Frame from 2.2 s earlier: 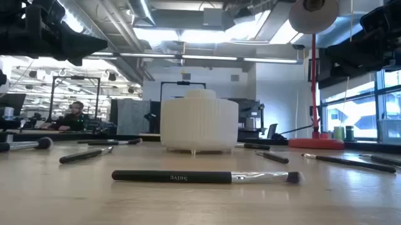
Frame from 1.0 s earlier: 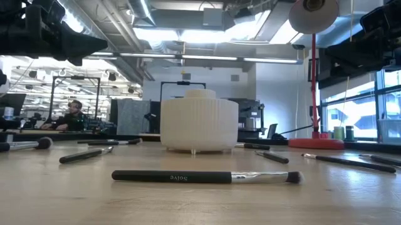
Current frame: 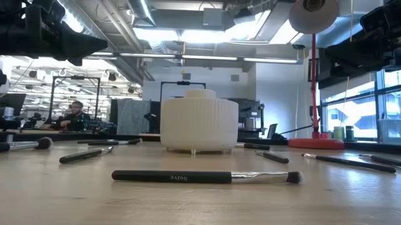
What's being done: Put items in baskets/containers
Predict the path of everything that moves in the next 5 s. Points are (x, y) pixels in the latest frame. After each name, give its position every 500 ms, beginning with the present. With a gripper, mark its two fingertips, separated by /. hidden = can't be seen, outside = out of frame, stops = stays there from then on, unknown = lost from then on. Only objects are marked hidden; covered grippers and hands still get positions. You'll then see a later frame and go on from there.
robot's left gripper: (108, 45)/(108, 45) (108, 45)/(108, 45) (108, 45)/(108, 45) (108, 51)/(108, 51) (109, 47)/(109, 47) (110, 38)/(110, 38) (112, 60)/(112, 60) (110, 75)/(110, 75) (99, 70)/(99, 70) (98, 78)/(98, 78) (94, 90)/(94, 90)
robot's right gripper: (328, 53)/(325, 55) (331, 24)/(328, 28) (318, 46)/(316, 49) (306, 77)/(306, 79) (299, 90)/(300, 91) (263, 82)/(265, 84) (222, 109)/(229, 110) (219, 142)/(225, 141) (226, 148)/(229, 148) (212, 133)/(212, 133) (185, 84)/(185, 84)

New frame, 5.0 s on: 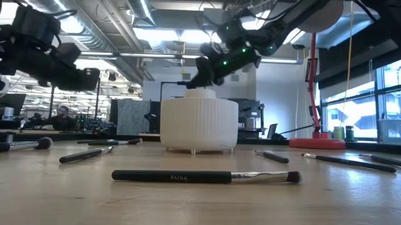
round-headed makeup brush: hidden (190, 69) (199, 73) (198, 95) (195, 109) stops
large angled makeup brush: (115, 142) (115, 142) (115, 142) (115, 142) (115, 142) (115, 142) (115, 142) (142, 114) (176, 79) (198, 69) (202, 99)
robot's left gripper: (94, 90)/(94, 90) (106, 95)/(106, 95) (109, 99)/(111, 98) (115, 86)/(118, 84) (121, 107)/(125, 105) (135, 132)/(140, 133) (129, 145)/(131, 145) (153, 106)/(153, 107) (195, 20)/(195, 20) (205, 50)/(206, 50) (205, 49)/(207, 48)
robot's right gripper: (185, 84)/(185, 84) (184, 39)/(184, 39) (196, 34)/(196, 34) (190, 55)/(193, 56) (218, 36)/(226, 37) (221, 58)/(226, 62) (224, 62)/(229, 66) (229, 57)/(233, 61) (249, 31)/(252, 38) (253, 31)/(255, 38) (254, 34)/(256, 40)

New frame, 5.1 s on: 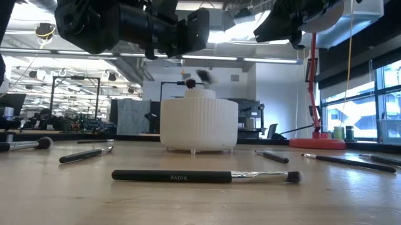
slim black makeup brush: (98, 141) (98, 141) (98, 141) (98, 141) (98, 141) (98, 141) (98, 141) (122, 128) (176, 80) (198, 63) (199, 74)
robot's left gripper: (201, 48)/(205, 47) (153, 34)/(160, 38) (201, 45)/(203, 47) (151, 96)/(153, 96) (120, 119)/(124, 121) (111, 138)/(114, 140) (115, 141)/(115, 141) (141, 120)/(141, 120) (195, 50)/(195, 50) (204, 24)/(204, 24) (205, 44)/(205, 44)
robot's right gripper: (254, 34)/(256, 40) (253, 34)/(256, 39) (254, 38)/(258, 41) (253, 46)/(256, 49) stops

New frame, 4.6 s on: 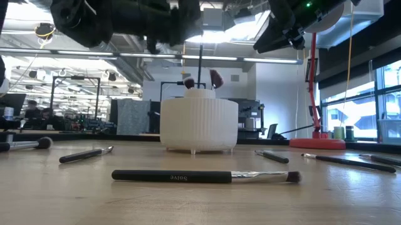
slim black makeup brush: (200, 61) (199, 78) (197, 94) (196, 108) stops
black and silver makeup brush: (383, 160) (383, 160) (383, 160) (383, 160) (383, 160) (382, 160) (380, 159) (377, 158) (370, 157) (271, 94) (210, 50)
robot's left gripper: (203, 35)/(203, 35) (205, 44)/(205, 43) (205, 63)/(209, 60) (193, 45)/(196, 43) (189, 62)/(191, 60) (179, 62)/(180, 61) (174, 58)/(175, 57) (170, 60)/(172, 60) (168, 62)/(170, 61) (152, 67)/(154, 69) (136, 63)/(139, 65)
robot's right gripper: (254, 48)/(258, 52) (254, 48)/(258, 51) (238, 51)/(241, 55) (268, 80)/(273, 84) (338, 106)/(349, 107) (341, 123)/(356, 121) (359, 153)/(381, 149) (359, 170)/(370, 170) (342, 162)/(342, 162) (253, 81)/(254, 81) (207, 28)/(208, 28)

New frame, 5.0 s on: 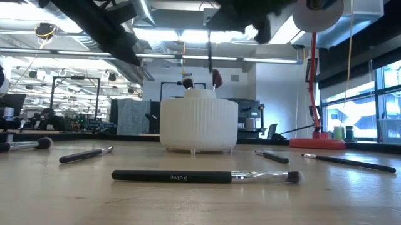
black and silver makeup brush: (210, 50) (199, 87) (192, 109) stops
fine-tipped makeup brush: (349, 162) (349, 162) (349, 162) (349, 162) (349, 162) (349, 162) (349, 162) (334, 135) (285, 81) (217, 45) (208, 83)
robot's left gripper: (136, 63)/(139, 65) (118, 59)/(121, 61) (118, 58)/(120, 60) (128, 63)/(129, 63) (132, 66)/(133, 66) stops
robot's right gripper: (207, 28)/(208, 28) (195, 52)/(201, 55) (221, 28)/(229, 32) (242, 54)/(245, 57) (248, 47)/(248, 48) (297, 134)/(304, 134) (298, 156)/(305, 155) (302, 148)/(302, 147) (259, 64)/(259, 64) (212, 16)/(212, 16) (191, 44)/(192, 44)

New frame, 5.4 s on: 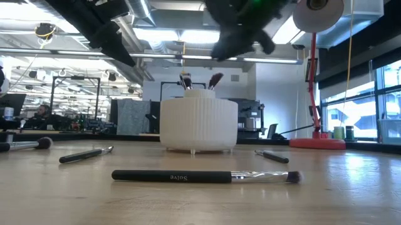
small-headed makeup brush: (272, 156) (272, 156) (272, 156) (272, 156) (272, 156) (284, 157) (315, 158) (333, 160) (307, 162) (312, 163) (316, 164)
robot's right gripper: (212, 57)/(218, 59) (259, 105)/(266, 106) (246, 146)/(256, 146) (241, 111)/(250, 111) (250, 142)/(265, 149) (263, 166)/(272, 168) (275, 160)/(278, 161) (283, 139)/(283, 139) (262, 109)/(263, 109) (253, 160)/(262, 165) (254, 159)/(261, 164)

